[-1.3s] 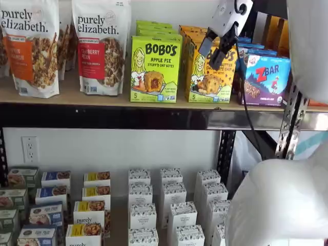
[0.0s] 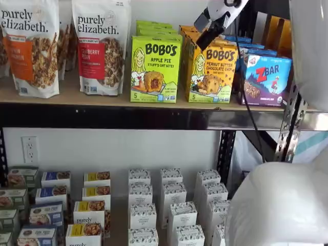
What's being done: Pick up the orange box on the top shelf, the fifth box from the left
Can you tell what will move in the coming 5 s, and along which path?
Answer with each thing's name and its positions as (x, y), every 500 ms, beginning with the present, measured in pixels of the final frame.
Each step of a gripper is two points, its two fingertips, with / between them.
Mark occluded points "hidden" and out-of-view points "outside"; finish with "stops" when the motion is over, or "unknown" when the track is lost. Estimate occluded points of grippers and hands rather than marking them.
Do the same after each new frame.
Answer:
robot gripper: (198, 28)/(200, 48) (201, 30)/(204, 50) (204, 33)/(209, 52) (210, 37)/(218, 54) (214, 40)/(222, 58) (213, 44)/(222, 63) (214, 45)/(222, 65) (215, 44)/(223, 64) (215, 46)/(222, 64) (216, 47)/(221, 65) (216, 49)/(221, 65)

